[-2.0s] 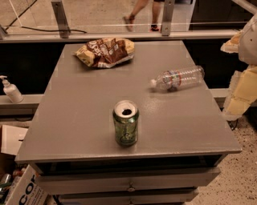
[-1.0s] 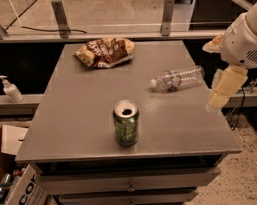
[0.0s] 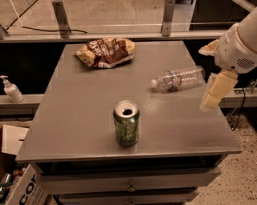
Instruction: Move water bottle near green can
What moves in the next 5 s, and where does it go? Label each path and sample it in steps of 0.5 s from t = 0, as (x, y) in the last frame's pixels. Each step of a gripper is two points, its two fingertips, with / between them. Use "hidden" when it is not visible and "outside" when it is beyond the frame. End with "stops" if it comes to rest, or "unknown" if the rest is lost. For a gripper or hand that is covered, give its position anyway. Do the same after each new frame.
clear plastic water bottle: (178, 78) (178, 78) (178, 78) (178, 78) (178, 78) (178, 78) (176, 76) (175, 78) (175, 83) (175, 90) (174, 97)
robot gripper: (204, 109)/(199, 51) (201, 105)/(197, 52) (196, 102)/(193, 54) (191, 99)/(187, 56) (186, 94)/(183, 57) (181, 88)/(179, 61) (177, 82)/(176, 68) (175, 83)/(174, 69) (175, 88)/(174, 74) (175, 97)/(174, 81) (175, 104)/(173, 87)

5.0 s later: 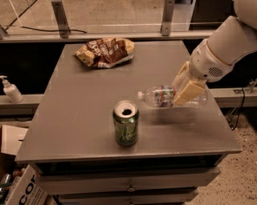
clear plastic water bottle: (174, 97) (168, 102) (164, 106) (163, 109) (163, 112) (163, 114) (163, 115) (164, 112) (164, 112) (165, 114) (165, 115)
robot gripper: (175, 104)/(173, 87) (169, 110)/(167, 92) (165, 113)/(163, 95) (163, 116)/(162, 98) (163, 119)/(161, 101) (163, 121)/(161, 103) (162, 122)/(161, 104) (163, 121)/(162, 100) (168, 126)/(164, 89) (174, 130)/(167, 78) (179, 128)/(171, 75)

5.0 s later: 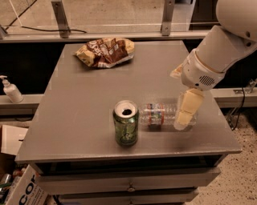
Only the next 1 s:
robot gripper: (179, 128)/(171, 75) (196, 113)/(188, 61) (212, 99)/(206, 48)

